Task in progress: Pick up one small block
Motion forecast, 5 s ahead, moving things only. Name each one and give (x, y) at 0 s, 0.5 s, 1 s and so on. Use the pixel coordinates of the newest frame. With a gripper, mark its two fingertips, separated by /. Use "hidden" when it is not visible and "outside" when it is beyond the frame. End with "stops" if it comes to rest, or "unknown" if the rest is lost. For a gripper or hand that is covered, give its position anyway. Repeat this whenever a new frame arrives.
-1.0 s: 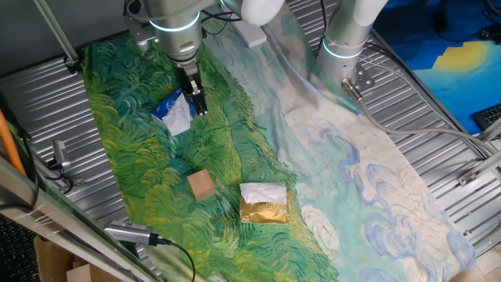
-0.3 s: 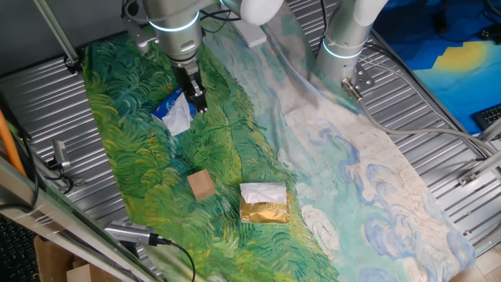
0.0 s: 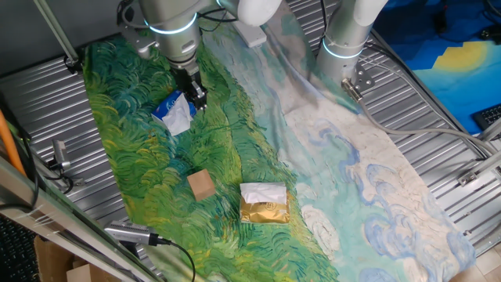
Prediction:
gripper: (199, 109)/(189, 98) (195, 104)/(194, 103) (194, 105)/(194, 104) (193, 125)/(189, 121) (195, 130)/(187, 122) stops

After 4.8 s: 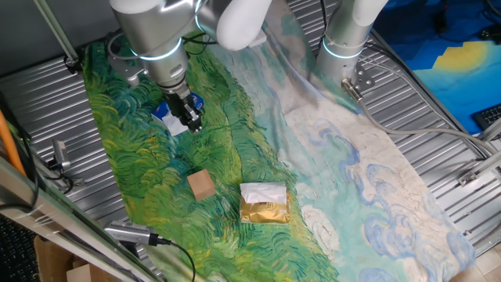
small wooden block: (201, 185) (201, 185) (201, 185) (201, 185) (201, 185) (201, 185) (201, 185) (201, 185) (200, 184) (199, 180) (197, 168)
gripper: (194, 131)/(186, 124) (194, 128)/(186, 120) (197, 132)/(183, 121) (194, 154)/(182, 140) (197, 176)/(184, 155) (198, 185)/(187, 163) (202, 193)/(193, 170) (205, 194)/(195, 172) (205, 191)/(195, 171) (202, 185)/(193, 169) (201, 169)/(189, 154)

